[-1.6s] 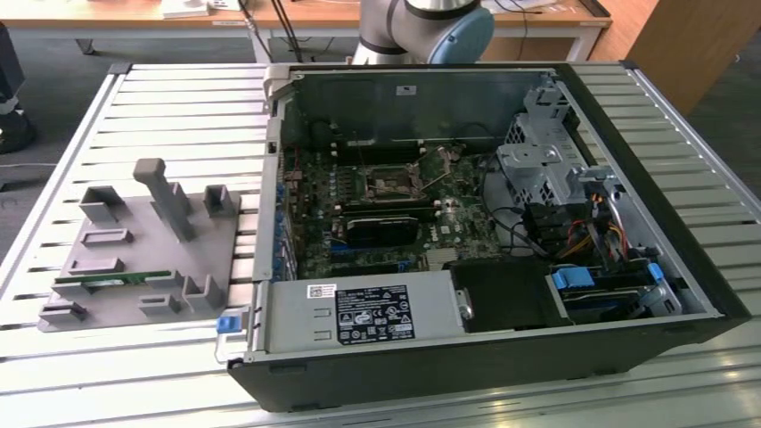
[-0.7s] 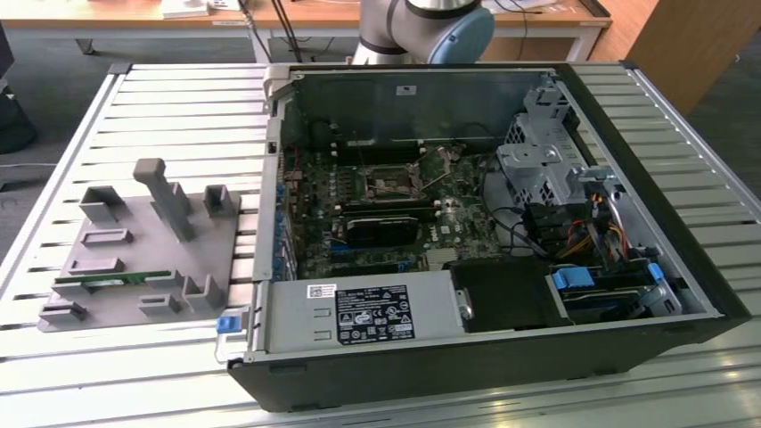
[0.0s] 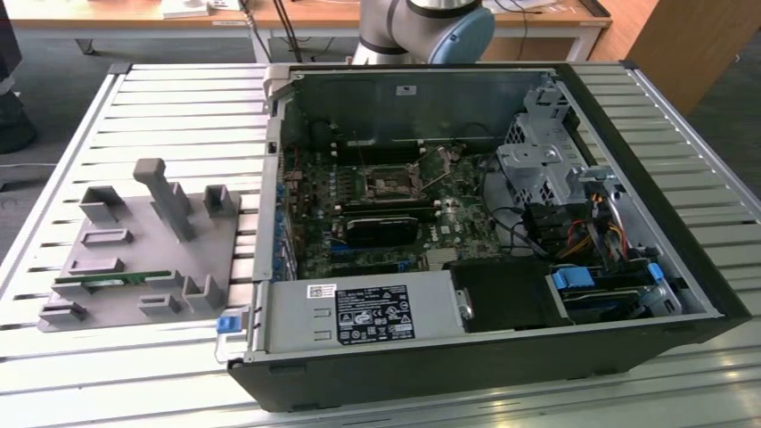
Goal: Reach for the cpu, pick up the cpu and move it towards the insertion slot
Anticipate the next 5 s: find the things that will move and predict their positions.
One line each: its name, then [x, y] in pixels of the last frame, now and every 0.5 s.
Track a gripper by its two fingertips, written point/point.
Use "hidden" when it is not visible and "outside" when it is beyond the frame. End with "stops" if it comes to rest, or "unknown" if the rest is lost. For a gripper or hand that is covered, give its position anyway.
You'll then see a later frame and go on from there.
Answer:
silver square CPU: hidden hidden [0, 106] [2, 106] [7, 107] [19, 107] [27, 106] [34, 106] [42, 106] [46, 106] [51, 106]
gripper: [15, 109]/outside [23, 107]/outside [31, 106]/outside [36, 106]/outside [51, 106]/outside [61, 105]/[5, 106] [69, 105]/[14, 106] [76, 105]/[21, 106] [84, 105]/[29, 105] [89, 105]/[34, 105] [93, 105]/[39, 105]

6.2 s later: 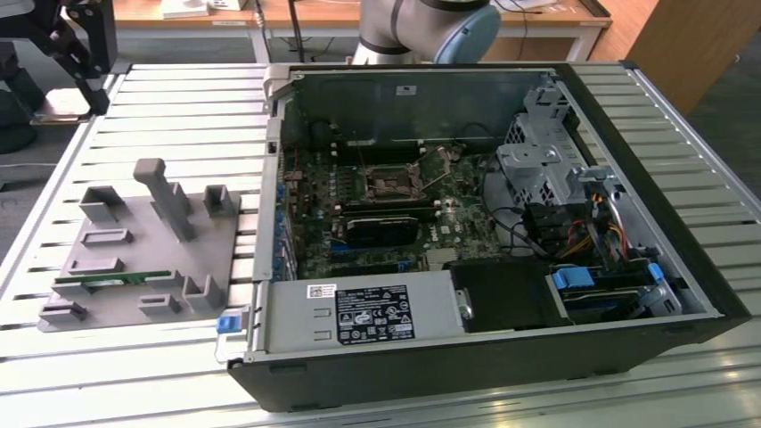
silver square CPU: [63, 106] [67, 105] [71, 105] [76, 105] [80, 105] [86, 105] [91, 105] [95, 105] [100, 105] [103, 105] [108, 105]
gripper: [103, 104]/[49, 105] [107, 104]/[53, 105] [111, 104]/[58, 105] [115, 104]/[61, 104] [120, 104]/[66, 104] [125, 104]/[72, 104] [131, 104]/[78, 104] [135, 103]/[82, 104] [138, 103]/[85, 104] [143, 103]/[90, 104] [146, 103]/[93, 104]

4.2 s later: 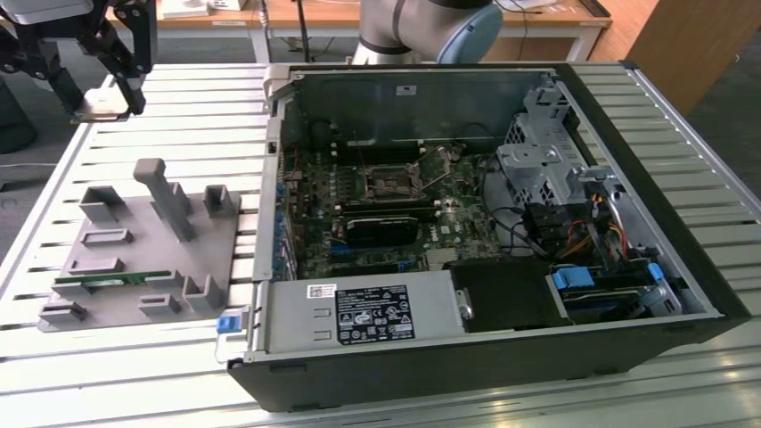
silver square CPU: [101, 105] [105, 105] [111, 104] [119, 103] [125, 103] [130, 103] [134, 103] [139, 103] [143, 103] [149, 103] [157, 102]
gripper: [140, 103]/[88, 104] [144, 103]/[91, 104] [148, 103]/[96, 104] [155, 103]/[102, 103] [161, 103]/[109, 103] [166, 103]/[114, 103] [170, 103]/[118, 103] [174, 103]/[123, 103] [179, 102]/[127, 103] [184, 102]/[133, 103] [192, 102]/[141, 103]

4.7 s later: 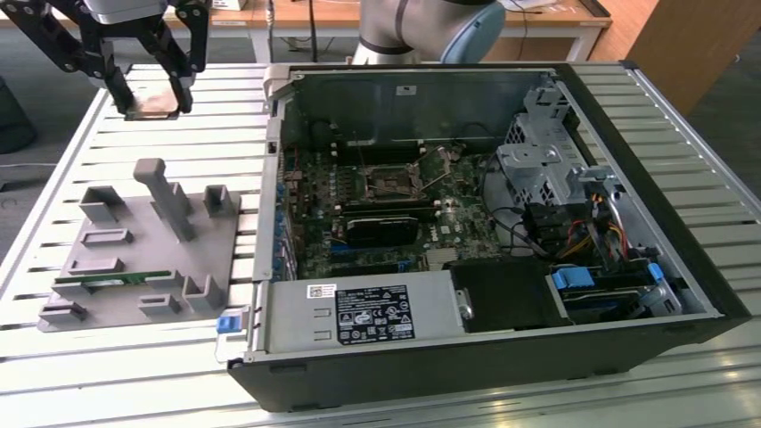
silver square CPU: [152, 102] [160, 102] [168, 102] [175, 102] [182, 102] [189, 101] [196, 101] [202, 101] [209, 101] [223, 101] [242, 100]
gripper: [187, 102]/[136, 103] [195, 102]/[144, 103] [202, 102]/[152, 102] [209, 102]/[158, 102] [215, 102]/[165, 102] [222, 101]/[172, 102] [228, 101]/[178, 102] [234, 101]/[185, 101] [242, 101]/[192, 101] [259, 100]/[211, 101] [272, 100]/[224, 100]

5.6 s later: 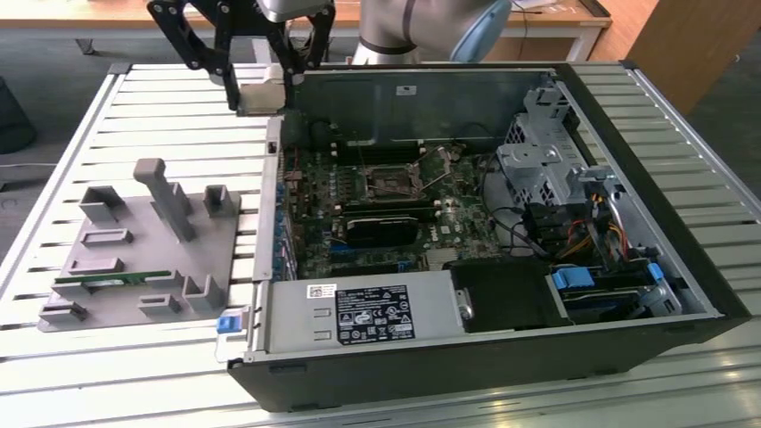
silver square CPU: [262, 99] [275, 97] [287, 96] [300, 96] [309, 95] [314, 94] [316, 93] [318, 91] [320, 90] stops
gripper: [290, 99]/[243, 99] [303, 97]/[256, 97] [315, 97]/[268, 97] [327, 97]/[281, 98] [335, 97]/[290, 97] [339, 94]/[294, 95] [342, 93]/[297, 94] [344, 91]/[300, 93] [346, 90]/[303, 91] stops

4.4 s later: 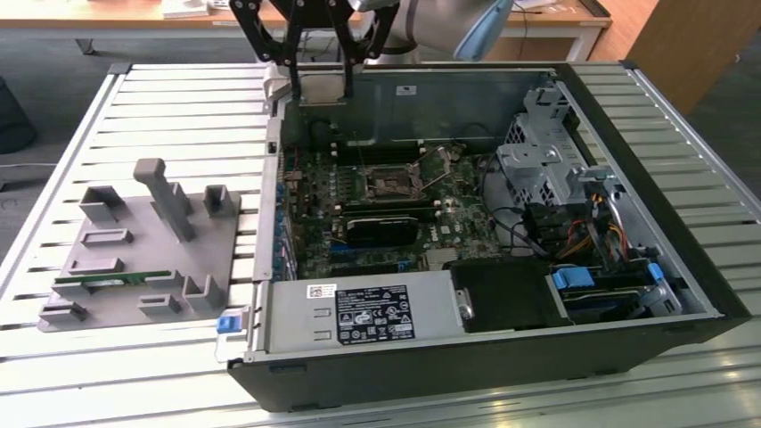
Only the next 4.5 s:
silver square CPU: [322, 89] [324, 87] [325, 85] [327, 83] [335, 78] [345, 78] [361, 79] [379, 81] [394, 80] [400, 77]
gripper: [348, 89]/[304, 90] [350, 87]/[306, 89] [351, 85]/[307, 87] [352, 83]/[309, 84] [357, 78]/[315, 80] [367, 76]/[326, 77] [384, 79]/[343, 80] [402, 83]/[363, 84] [412, 81]/[374, 82] [418, 78]/[381, 79]

